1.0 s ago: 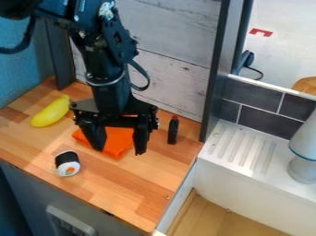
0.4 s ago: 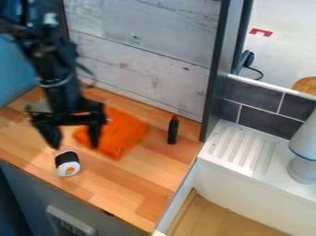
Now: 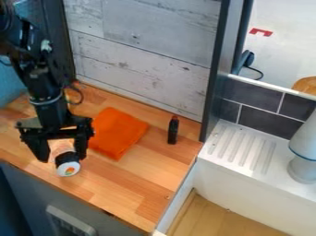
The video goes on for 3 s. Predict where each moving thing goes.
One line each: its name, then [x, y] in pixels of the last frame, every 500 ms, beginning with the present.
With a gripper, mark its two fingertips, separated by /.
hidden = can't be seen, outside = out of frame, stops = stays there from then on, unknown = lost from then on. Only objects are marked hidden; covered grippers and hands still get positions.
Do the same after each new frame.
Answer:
toy sushi roll: [68, 164] [73, 164] [78, 145] [77, 96] [86, 80] [87, 93] [88, 97]
black robot gripper: [44, 162]/[81, 159] [58, 172]/[90, 170] [65, 154]/[94, 152] [66, 106]/[92, 102] [77, 89]/[98, 85] [78, 101]/[99, 97] [78, 106]/[103, 100]

